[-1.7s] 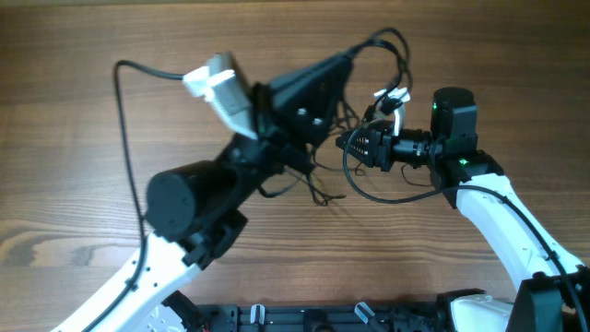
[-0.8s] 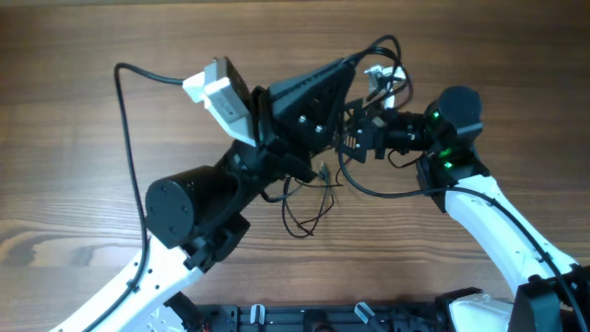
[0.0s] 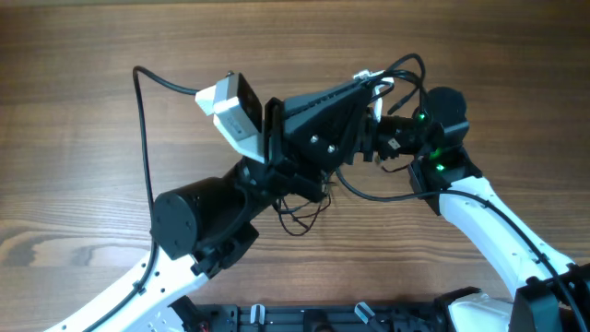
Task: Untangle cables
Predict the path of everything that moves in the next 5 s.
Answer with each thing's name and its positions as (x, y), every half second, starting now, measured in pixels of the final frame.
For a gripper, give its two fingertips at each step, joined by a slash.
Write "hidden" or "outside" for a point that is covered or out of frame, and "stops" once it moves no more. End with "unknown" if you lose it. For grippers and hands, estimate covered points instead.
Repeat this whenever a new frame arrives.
thin black cable: (339, 155) (335, 151) (331, 147) (327, 143) (301, 163) (292, 180) (293, 179) (295, 179) (295, 179) (295, 179) (305, 170)
thin black USB cable: (324, 172) (324, 169) (323, 167) (323, 164) (301, 180) (297, 193) stops
thick black USB cable: (350, 143) (344, 141) (338, 139) (332, 136) (299, 176) (295, 203) stops
robot's left gripper: (367, 88)/(367, 89) (371, 95)/(371, 95) (408, 122)/(408, 122) (345, 48)/(345, 48) (290, 44)/(330, 52) (210, 109)/(263, 97) (145, 145)/(192, 121) (131, 151)/(175, 123) stops
robot's right gripper: (307, 135)/(311, 122) (307, 124)/(314, 113) (308, 132)/(310, 118) (336, 112)/(345, 117) (369, 97)/(380, 91) (363, 126)/(379, 129) (313, 151)/(338, 150) (251, 174)/(273, 165) (231, 185)/(253, 175) (216, 181)/(235, 173) (229, 162)/(229, 162)

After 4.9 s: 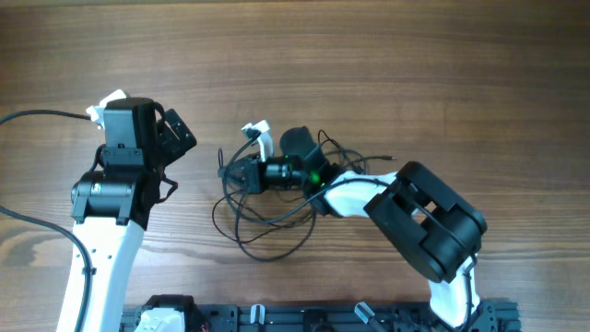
thin black cable: (293, 179) (350, 136) (407, 92) (459, 71) (497, 126) (558, 183) (558, 197) (559, 211) stops
thin black USB cable: (295, 194) (300, 194) (305, 195) stops
robot's right gripper: (220, 172)/(221, 172) (292, 103)/(292, 103) (441, 34)/(442, 34) outside outside outside outside outside (517, 97)/(548, 121) (373, 138)/(404, 137) (275, 217)/(291, 189)

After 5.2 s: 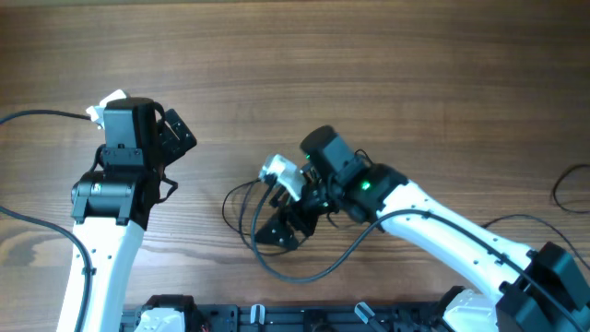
thin black USB cable: (308, 196) (308, 196) (308, 196) (304, 199) (303, 194) (339, 145) (388, 104) (416, 104) (444, 110) (498, 119) (534, 154)
thick black USB cable: (301, 200) (301, 200) (301, 200) (300, 201) (300, 201) (324, 191) (366, 170) (384, 167) (394, 169) stops
robot's right gripper: (256, 238)/(271, 204) (238, 243)/(254, 217) (231, 244)/(244, 217) (227, 247)/(227, 246) (242, 207)/(242, 207) (341, 104)/(341, 104) (485, 11)/(486, 10) outside outside outside outside

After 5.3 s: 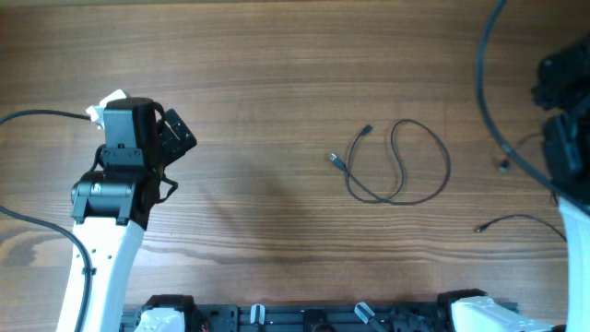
thin black USB cable: (533, 143) (521, 137) (508, 134) stops
thick black USB cable: (396, 169) (396, 169) (396, 169) (396, 169) (396, 169) (396, 169) (396, 169) (389, 164) (399, 122) (506, 43) (568, 167)
robot's right gripper: outside outside (568, 82)/outside (505, 78)/(535, 101) (404, 92)/(437, 103) (360, 130)/(393, 143) (369, 127)/(394, 139) (374, 126)/(375, 126) (379, 39)/(379, 39) outside outside

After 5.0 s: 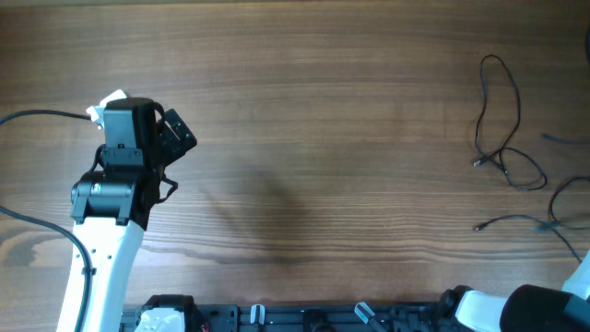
thick black USB cable: (572, 175) (567, 113) (566, 141) (564, 153) (564, 175) (564, 175) hidden hidden hidden hidden hidden
robot's left gripper: (131, 151)/(176, 123) (132, 151)/(176, 123) (132, 151)/(176, 123) (132, 151)/(176, 123) (132, 151)/(176, 123) (132, 151)/(176, 123) (131, 151)/(176, 123) (132, 151)/(176, 124) (132, 151)/(176, 123) (131, 151)/(176, 124) (143, 133)/(188, 113)
robot's right gripper: outside outside outside outside (574, 76)/outside (489, 79)/(533, 98) (442, 91)/(499, 97) stops

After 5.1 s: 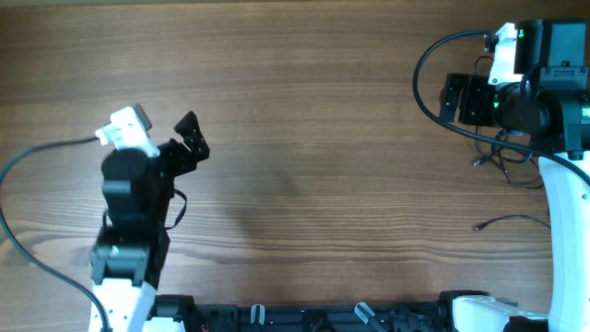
robot's left gripper: (147, 131)/(192, 115) (155, 156)/(198, 151) (150, 182)/(191, 171) stops
robot's right gripper: (442, 96)/(499, 101) (442, 96)/(499, 101) (442, 96)/(499, 101) (442, 96)/(499, 101) (442, 96)/(499, 101) (442, 96)/(499, 101) (416, 69)/(466, 69) (388, 138)/(425, 137) (392, 181)/(429, 178) (416, 172)/(464, 167) (421, 171)/(473, 166)

